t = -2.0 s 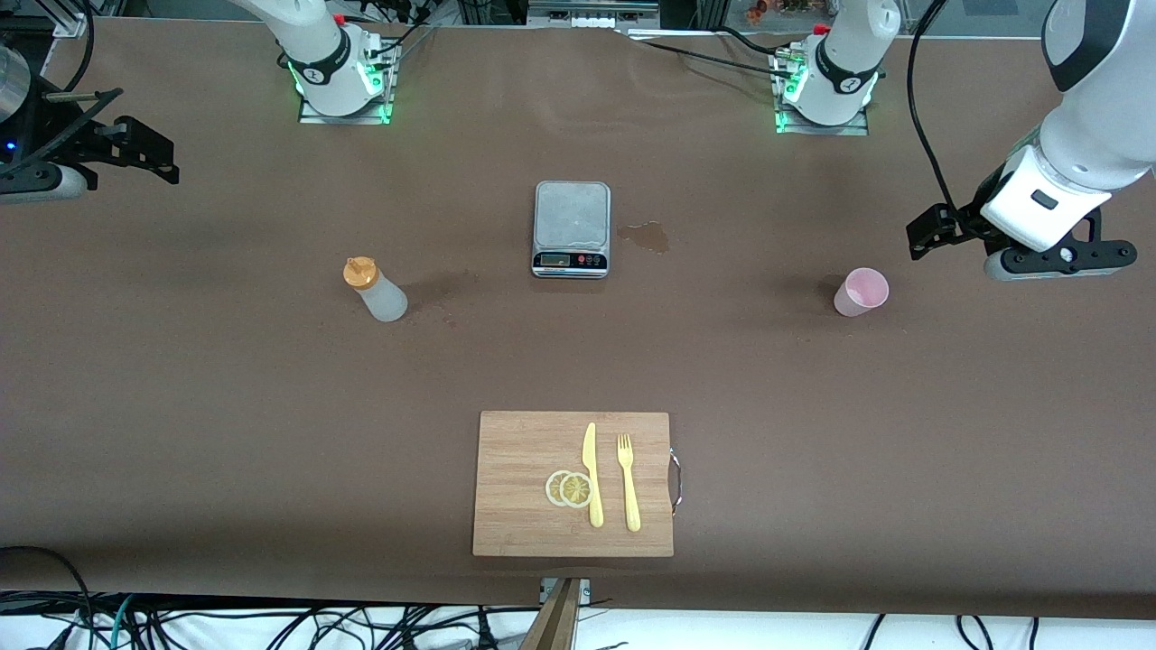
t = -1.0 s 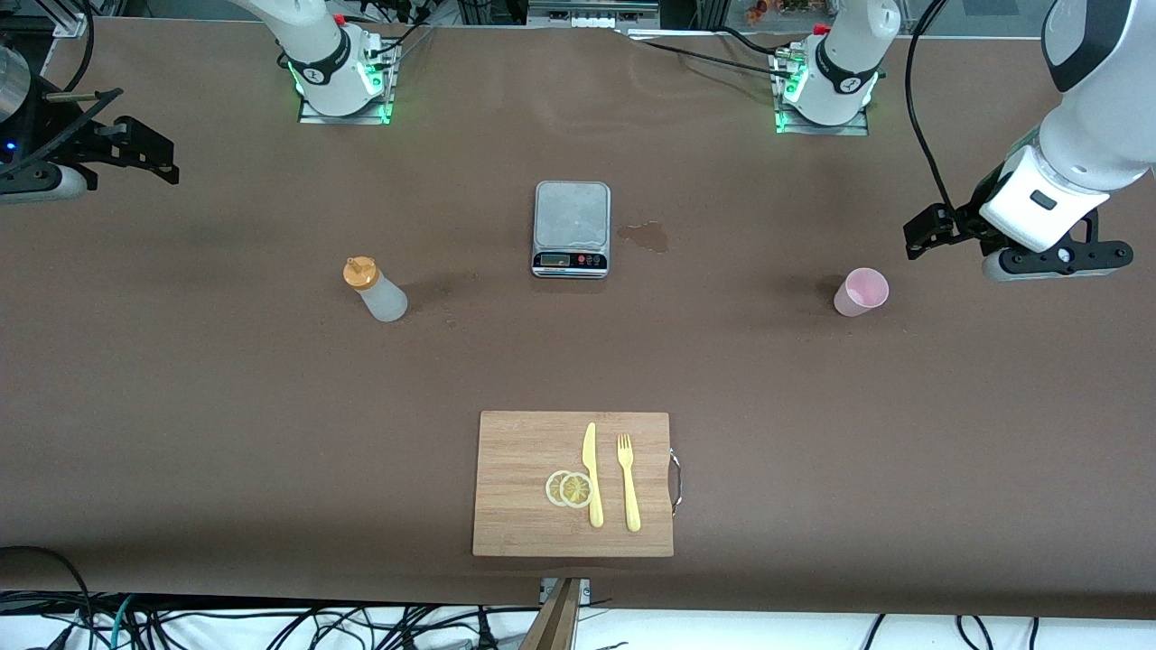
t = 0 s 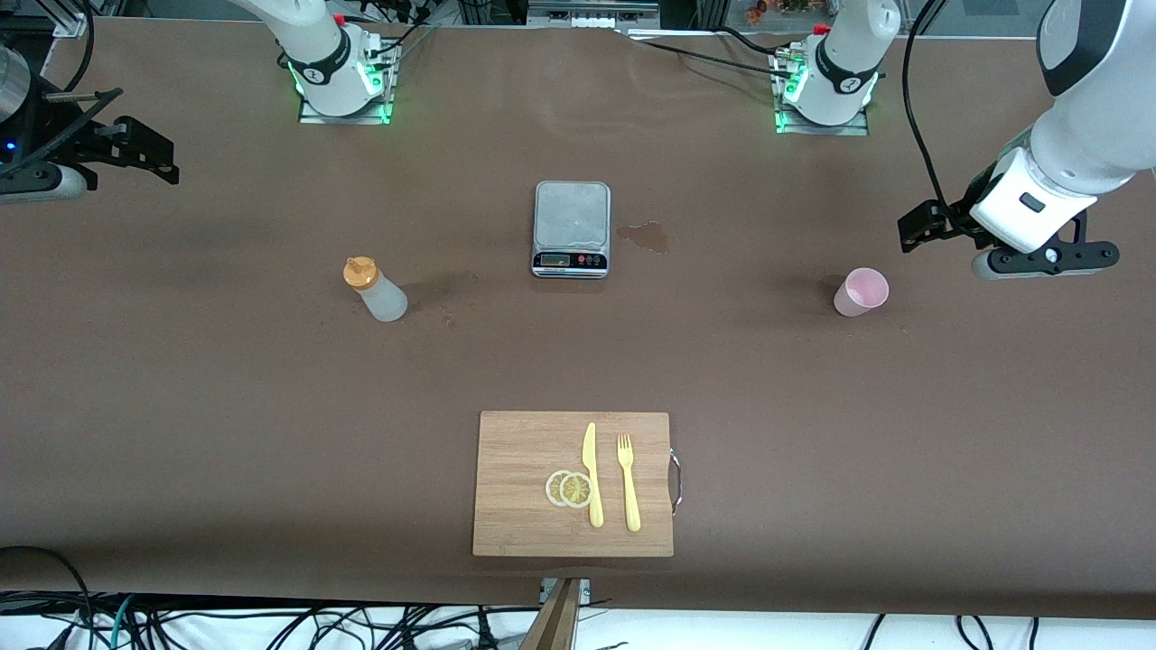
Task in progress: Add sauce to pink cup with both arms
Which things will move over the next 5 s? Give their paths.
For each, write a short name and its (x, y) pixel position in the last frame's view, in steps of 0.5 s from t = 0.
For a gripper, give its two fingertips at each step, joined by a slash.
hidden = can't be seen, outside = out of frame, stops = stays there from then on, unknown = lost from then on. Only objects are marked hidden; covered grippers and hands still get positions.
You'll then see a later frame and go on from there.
pink cup: (862, 291) (862, 291) (862, 291) (861, 291) (860, 290) (859, 289) (856, 288) (790, 262) (651, 205) hidden hidden
robot's left gripper: (906, 245)/(973, 241) (904, 243)/(971, 240) (893, 236)/(958, 235) (919, 249)/(979, 261) (891, 289)/(943, 304) (866, 283)/(901, 294) (877, 293)/(879, 294) (825, 269)/(828, 270) (674, 204)/(676, 204) (599, 192)/(601, 192) (581, 207)/(606, 207)

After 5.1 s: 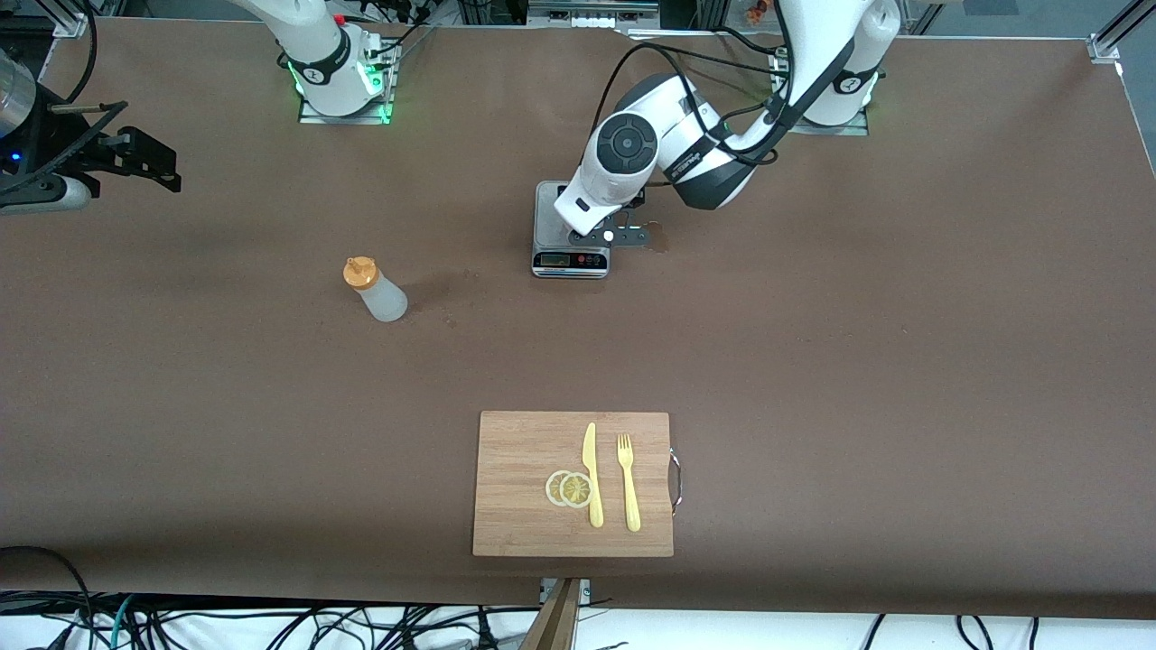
robot's left gripper: (580, 206)/(610, 205) (675, 236)/(736, 228) (835, 257)/(905, 255) (888, 250)/(955, 250) (881, 247)/(948, 248) stops
robot's right gripper: (99, 190)/(174, 185) (120, 204)/(193, 199) (156, 204)/(222, 184) (181, 243)/(232, 195) (223, 296)/(244, 236) (273, 303)/(274, 246) (318, 309)/(313, 260) (347, 309)/(343, 262) (365, 302)/(360, 257) (371, 299)/(365, 254) (388, 301)/(383, 256)

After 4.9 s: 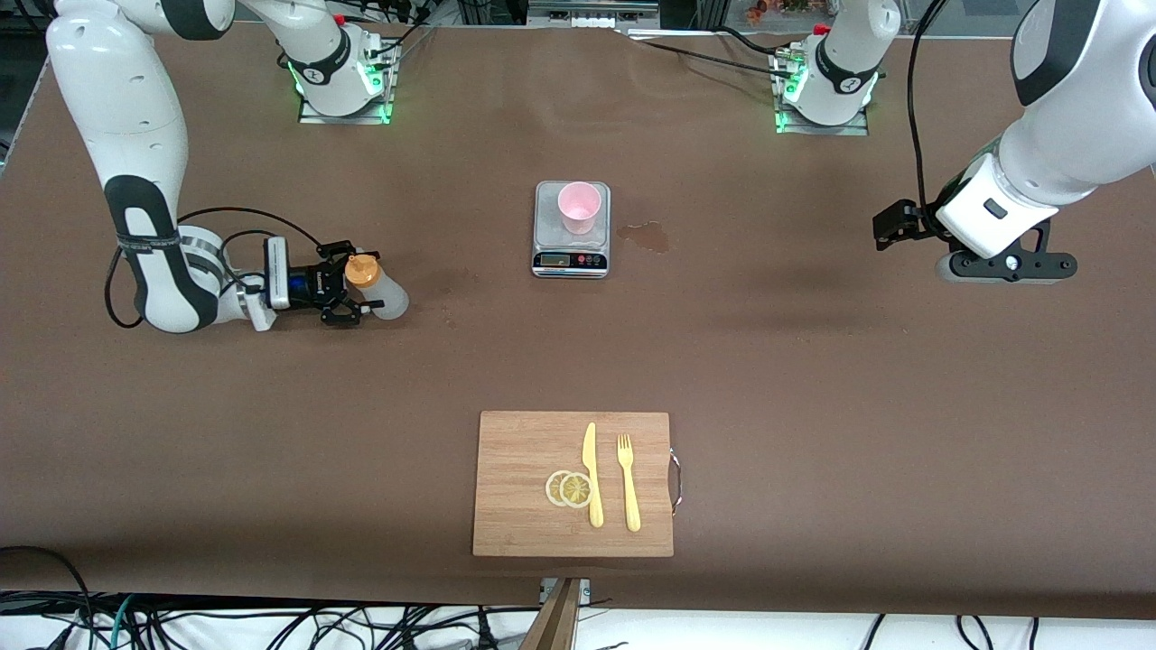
sauce bottle with orange cap: (378, 289) (380, 288) (380, 285) (376, 279) (372, 272) (383, 267) (433, 251) (471, 227) (480, 209) (486, 198) (494, 194)
robot's right gripper: (384, 301)/(379, 256) (401, 304)/(397, 259) (403, 302)/(400, 263) (413, 292)/(412, 277) (408, 288)/(405, 275) (395, 277)/(393, 265) (452, 267)/(450, 256) (482, 236)/(482, 224) (487, 222)/(488, 210) stops

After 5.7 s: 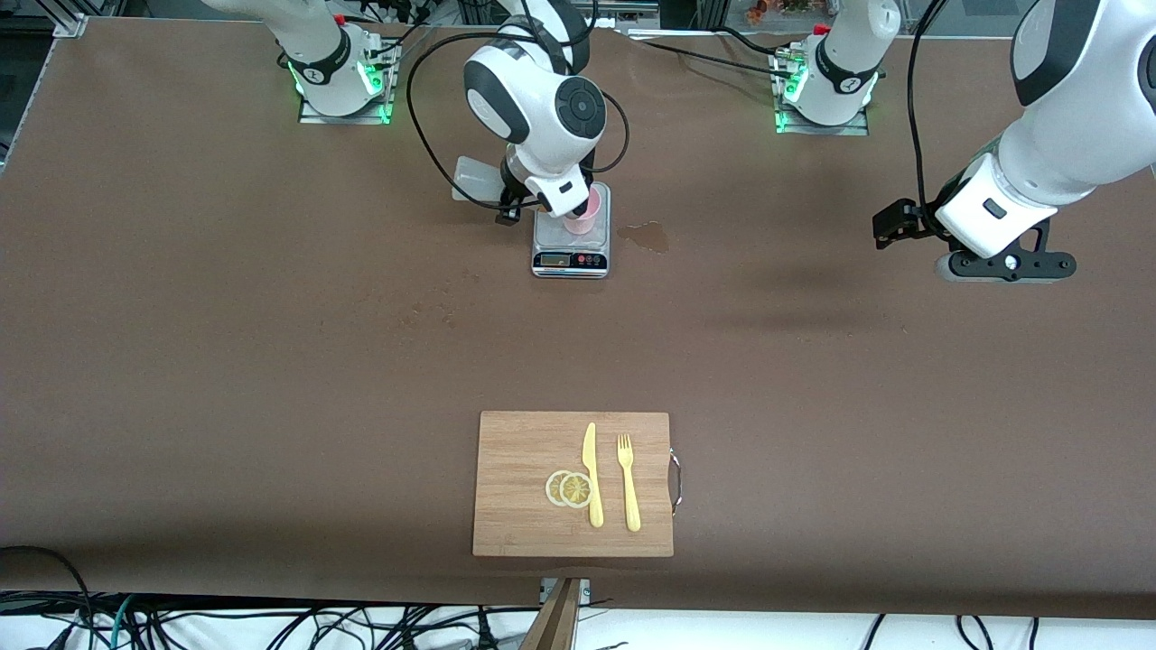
sauce bottle with orange cap: (504, 188) (470, 214) (418, 250) (327, 274) (313, 300) (341, 307) (357, 305) (358, 310) (346, 313) stops
robot's right gripper: (500, 204)/(502, 193) (477, 225)/(479, 213) (425, 260)/(425, 246) (352, 285)/(349, 271) (345, 301)/(343, 289) (371, 305)/(368, 295) (384, 306)/(380, 287) (368, 335)/(357, 288) (327, 330)/(313, 283) (279, 323)/(264, 273) (207, 306)/(205, 245)

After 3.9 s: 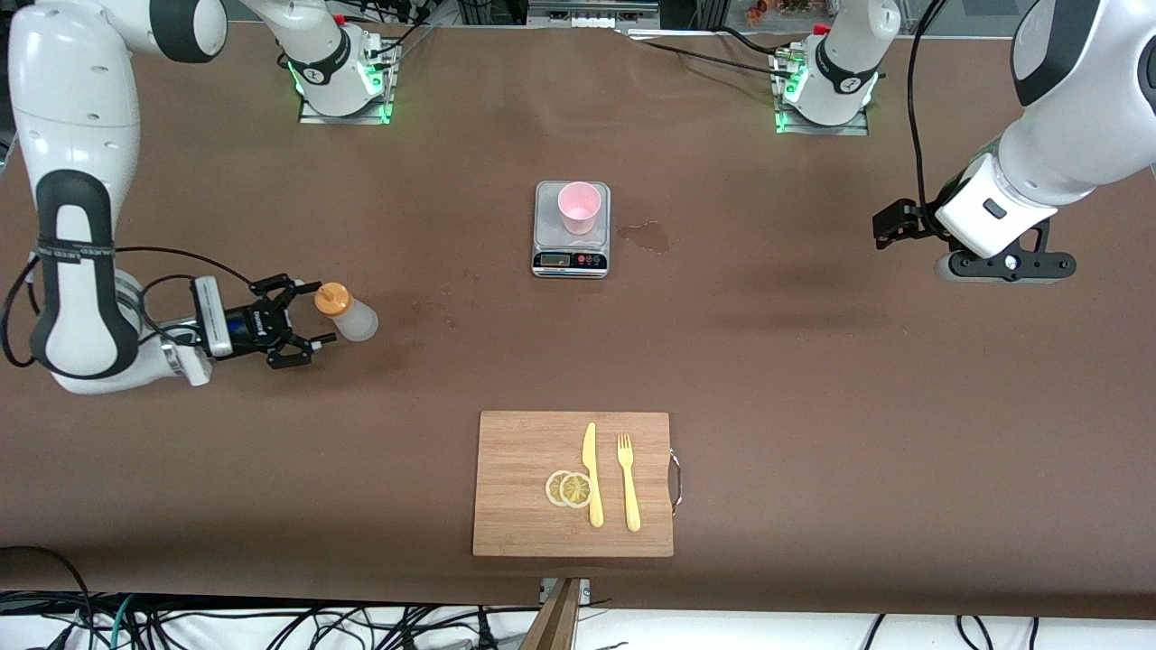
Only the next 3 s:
robot's right gripper: (338, 334)/(325, 287) (294, 321)/(277, 272) (217, 312)/(211, 253) (169, 273)/(192, 210) (132, 241)/(186, 194) (121, 205)/(197, 180) (131, 212)/(205, 194)

